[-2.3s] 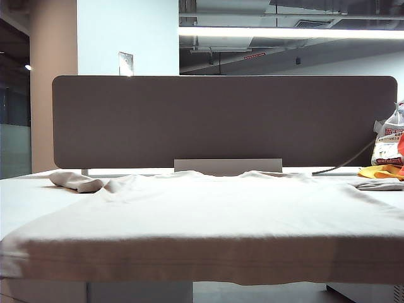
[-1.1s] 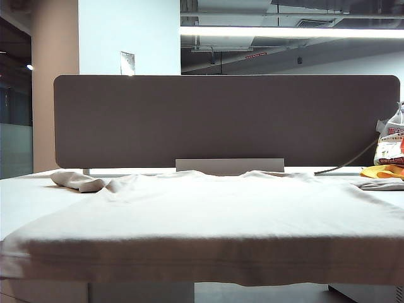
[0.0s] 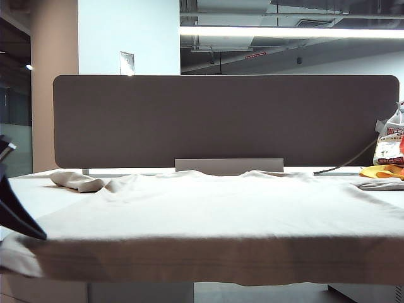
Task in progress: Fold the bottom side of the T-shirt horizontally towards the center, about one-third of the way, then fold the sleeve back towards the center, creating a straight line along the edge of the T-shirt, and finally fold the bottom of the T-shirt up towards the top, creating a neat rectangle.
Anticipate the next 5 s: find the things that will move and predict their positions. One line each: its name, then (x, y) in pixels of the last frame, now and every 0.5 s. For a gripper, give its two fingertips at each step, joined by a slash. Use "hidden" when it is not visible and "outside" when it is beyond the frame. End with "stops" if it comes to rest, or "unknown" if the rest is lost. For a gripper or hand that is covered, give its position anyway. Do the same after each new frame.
beige T-shirt: (211, 224) (211, 224) (214, 225) (218, 220) (224, 208) (224, 185) (226, 181) (226, 183) (221, 188) (220, 191) (221, 192)
robot's left gripper: (16, 269)/(43, 240) (27, 261)/(43, 245) (38, 252)/(40, 250) (57, 227)/(58, 224) (78, 168)/(79, 166) (80, 144)/(81, 142) (82, 141)/(83, 139) (95, 160)/(97, 159) (90, 164)/(91, 163) (72, 168)/(105, 150) (59, 206)/(96, 185)
robot's right gripper: outside outside outside outside outside (395, 153)/(398, 157) (376, 149)/(378, 152) (361, 154)/(363, 157) (344, 163)/(347, 166) (339, 143)/(361, 167) (368, 178)/(398, 202)

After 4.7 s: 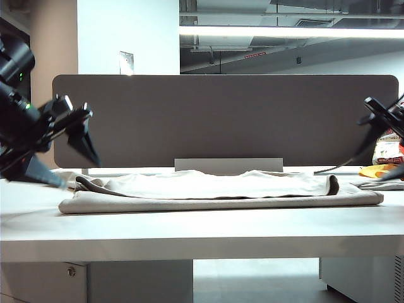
beige T-shirt: (221, 192) (221, 192) (221, 192) (223, 192) (223, 194) (220, 199) (211, 208) (207, 215) (205, 218) stops
robot's left gripper: (66, 186)/(101, 167) (63, 209)/(100, 187) (75, 215)/(109, 193) (81, 214)/(94, 206) (83, 215)/(85, 214) (62, 209)/(64, 208) (25, 239)/(27, 238) (9, 245)/(19, 239) outside/(51, 202) (31, 149)/(79, 138) (20, 169)/(65, 159)
robot's right gripper: (353, 159)/(378, 182) (365, 179)/(395, 202) (358, 186)/(390, 207) (369, 199)/(380, 206) (376, 206)/(380, 208) (392, 198)/(396, 200) outside outside outside outside outside

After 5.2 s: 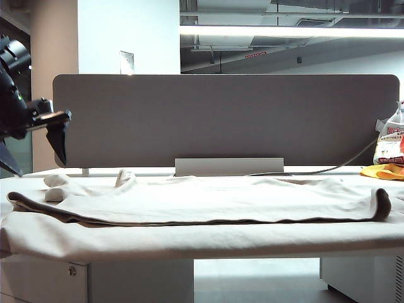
robot's left gripper: (22, 175)/(65, 164) (38, 189)/(77, 179) (64, 195)/(83, 189) (77, 193)/(79, 193) (110, 156)/(112, 155) (153, 181)/(161, 180) (129, 166)/(162, 165) (127, 154)/(161, 154) (112, 158)/(146, 156) (113, 160)/(148, 156) (114, 160)/(149, 155)
robot's right gripper: outside outside outside outside outside (389, 185)/(392, 187) (383, 182)/(386, 184) (350, 150)/(353, 152) (306, 147)/(312, 151) (282, 136)/(315, 159) (270, 149)/(300, 166)

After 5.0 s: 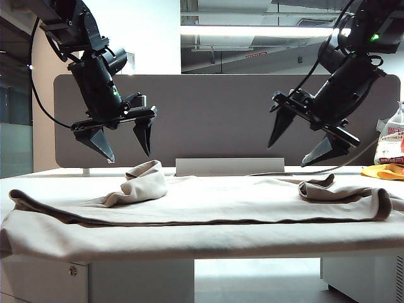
robot's left gripper: (114, 160)/(149, 155) (122, 180)/(155, 172) (150, 172)/(178, 160) (156, 172)/(184, 159) (181, 178)/(209, 162) (190, 177)/(219, 162) (158, 180)/(187, 167) (184, 182)/(214, 166) (160, 139)/(189, 125) (124, 138)/(156, 124) (61, 162)/(102, 146)
robot's right gripper: (267, 148)/(301, 167) (269, 156)/(274, 160) (270, 157)/(274, 160) (269, 158)/(273, 161) (269, 159)/(274, 161) (271, 162)/(276, 165) (273, 163)/(278, 166) (274, 164)/(279, 166) (319, 145)/(323, 148) (369, 149)/(374, 152) (403, 149)/outside

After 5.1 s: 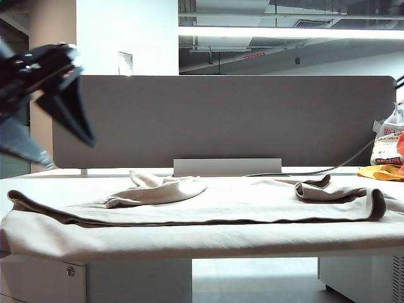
beige T-shirt: (206, 218) (206, 218) (206, 218) (206, 218) (206, 218) (206, 217) (212, 211) (229, 184) (242, 168) (245, 165) (247, 172)
robot's left gripper: (51, 164)/(94, 147) (2, 217)/(62, 192) outside/(30, 244) outside/(42, 258) outside/(55, 243) (20, 251)/(39, 244) (37, 218)/(40, 217) (83, 155)/(85, 154) (125, 120)/(127, 120) (117, 124)/(119, 124) (128, 143)/(130, 143)
robot's right gripper: outside outside outside outside outside outside outside (385, 140)/(388, 142) (377, 110)/(381, 112) (362, 123)/(365, 125) (350, 142)/(353, 143)

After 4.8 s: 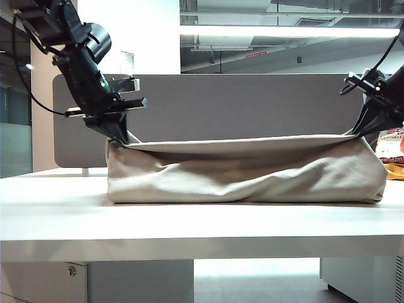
beige T-shirt: (246, 170) (249, 177) (246, 182) stops
robot's left gripper: (125, 142)/(126, 142) (132, 159)/(134, 159) (125, 161)/(148, 160) (140, 145)/(166, 135) (194, 176)/(195, 176) (197, 174)/(198, 174) (209, 175)/(210, 175) (189, 171)/(190, 171) (189, 157)/(190, 157) (195, 152)/(196, 151) (204, 153)/(205, 153)
robot's right gripper: (352, 135)/(355, 137) (344, 145)/(347, 147) (321, 135)/(345, 149) (310, 137)/(312, 138) (272, 161)/(274, 162) (283, 190)/(285, 190) (285, 167)/(287, 168) (270, 145)/(271, 145) (238, 167)/(240, 168) (242, 183)/(244, 184) (248, 173)/(250, 173)

